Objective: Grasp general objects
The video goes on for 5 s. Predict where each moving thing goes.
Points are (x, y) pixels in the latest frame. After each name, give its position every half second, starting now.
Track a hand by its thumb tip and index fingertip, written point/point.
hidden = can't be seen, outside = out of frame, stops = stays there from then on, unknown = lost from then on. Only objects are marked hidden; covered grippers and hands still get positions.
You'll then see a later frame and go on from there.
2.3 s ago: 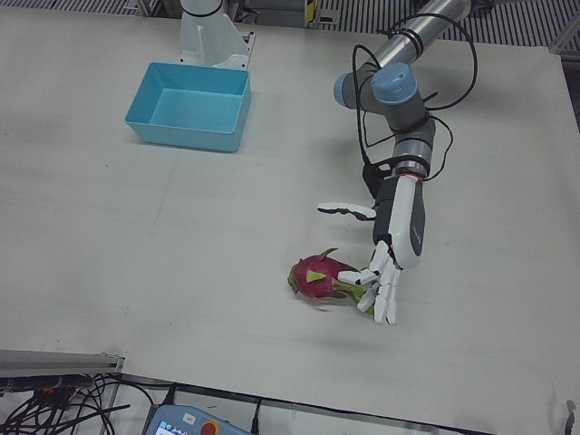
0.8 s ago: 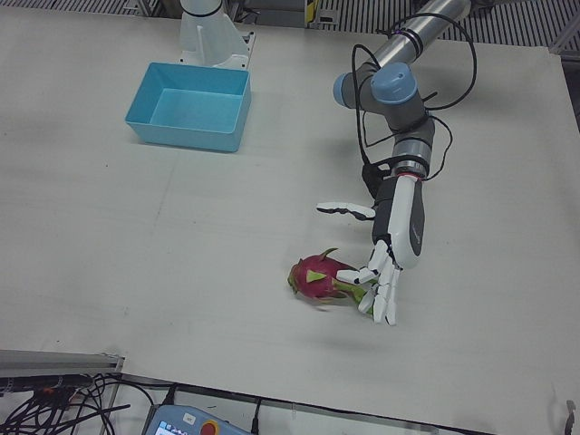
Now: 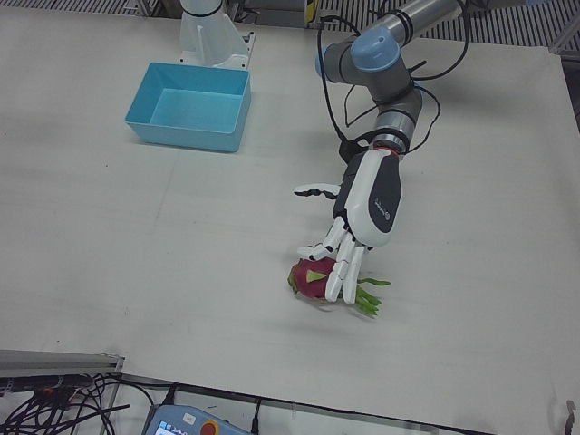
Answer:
pink dragon fruit with green leaves: (330, 280) (330, 280) (330, 280) (330, 280) (330, 280) (330, 280) (330, 280) (330, 280) (330, 283) (326, 282) (310, 275)
five-fingered robot hand: (295, 191)/(298, 252) (309, 209)/(305, 273) (323, 227)/(312, 293) (335, 242)/(318, 310) (324, 237)/(304, 295) (325, 240)/(308, 297) (327, 246)/(312, 302) (328, 254)/(314, 307) (331, 259)/(321, 310) (330, 259)/(323, 310) (317, 250)/(310, 303)

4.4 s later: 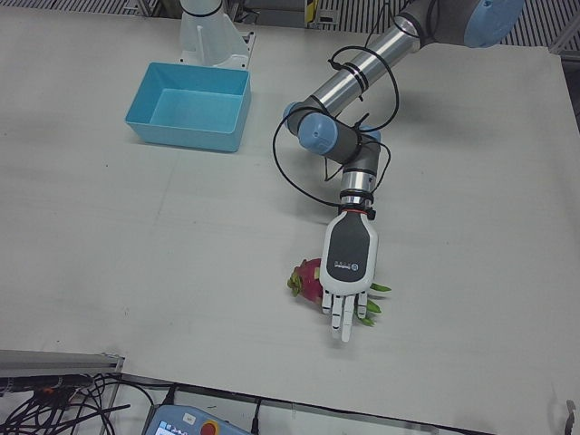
pink dragon fruit with green leaves: (330, 285) (315, 277) (299, 269) (282, 259) (247, 221) (195, 165) (158, 117) (141, 81) (134, 61) (139, 58) (158, 71)
five-fingered robot hand: (333, 262)/(326, 312) (320, 253)/(313, 305) (307, 244)/(300, 297) (291, 231)/(285, 288) (247, 185)/(247, 253) (208, 139)/(185, 191) (177, 99)/(140, 139) (160, 68)/(119, 99) (154, 50)/(111, 76) (162, 45)/(116, 72) (168, 44)/(118, 70)

